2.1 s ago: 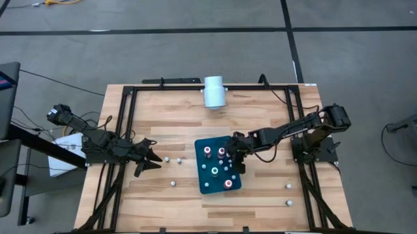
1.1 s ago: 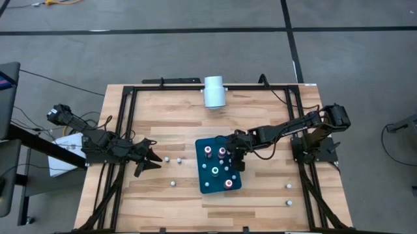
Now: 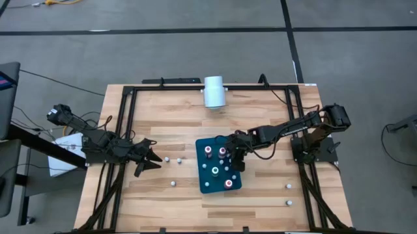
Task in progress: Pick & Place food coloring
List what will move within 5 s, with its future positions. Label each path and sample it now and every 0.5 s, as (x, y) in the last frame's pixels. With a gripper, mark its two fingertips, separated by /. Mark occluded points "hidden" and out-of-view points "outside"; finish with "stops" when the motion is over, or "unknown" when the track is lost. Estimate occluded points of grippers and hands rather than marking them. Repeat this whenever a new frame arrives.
robot's right gripper: (229, 157)/(230, 153) (229, 157)/(230, 154) (232, 157)/(232, 153) (257, 177)/(257, 173) (277, 189)/(278, 185) (288, 203)/(289, 199) (290, 205)/(291, 201) (295, 193)/(298, 190) (290, 198)/(291, 194) (290, 207)/(291, 202) (297, 216)/(298, 211)

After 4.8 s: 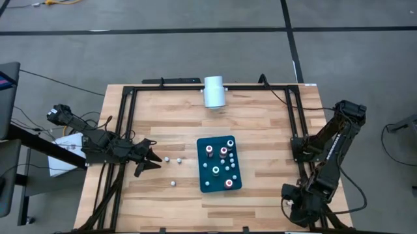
robot's right gripper: (293, 212)/(294, 207) (295, 214)/(296, 210) (294, 212)/(296, 208) (294, 211)/(296, 207) (292, 209)/(294, 206) (291, 212)/(294, 208) (288, 211)/(290, 207) (286, 208)/(289, 205) (286, 208)/(289, 205) stops

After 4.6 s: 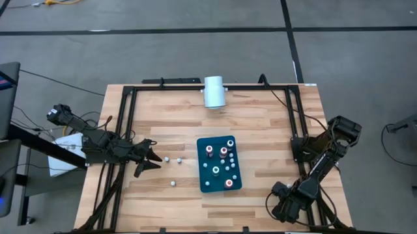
robot's right gripper: (285, 207)/(287, 204) (283, 205)/(286, 202) (281, 203)/(284, 200) (279, 200)/(282, 197) (277, 198)/(280, 195) (277, 198)/(280, 195) (284, 206)/(286, 203) (282, 203)/(284, 199) (277, 199)/(279, 195) (277, 199)/(282, 189) (279, 199)/(283, 188)

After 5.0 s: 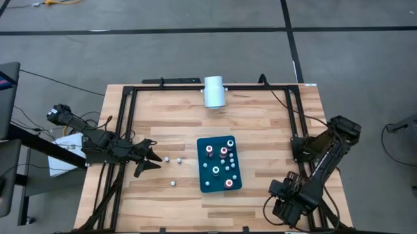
robot's right gripper: (279, 199)/(283, 188) (276, 198)/(280, 188) (274, 198)/(279, 189) (274, 198)/(279, 188) (274, 197)/(278, 189) (274, 197)/(278, 191) (275, 196)/(277, 191) (275, 195)/(277, 192) (271, 193)/(272, 190) (254, 185)/(255, 182) (249, 169)/(250, 166)

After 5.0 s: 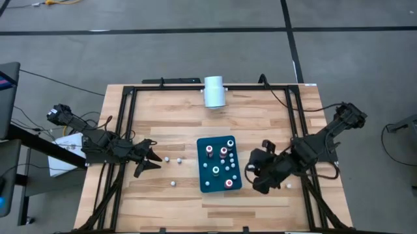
small white-capped bottle: (251, 167) (238, 153) hidden hidden hidden hidden hidden hidden hidden hidden hidden
robot's right gripper: (249, 169)/(250, 166) (237, 157)/(238, 154) (229, 161)/(230, 158) (226, 163)/(227, 160) (226, 161)/(227, 158) stops

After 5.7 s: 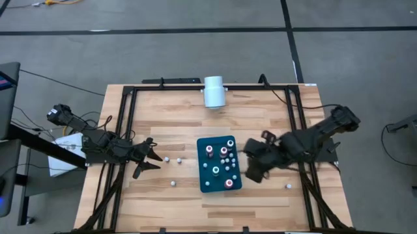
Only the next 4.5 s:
robot's right gripper: (248, 158)/(250, 154) (273, 176)/(274, 172) (294, 191)/(296, 187) (298, 196)/(301, 185) (294, 197)/(298, 186) (290, 205)/(291, 192) (290, 203)/(290, 191) (291, 200)/(292, 187) (289, 194)/(292, 183) (290, 191)/(294, 181)

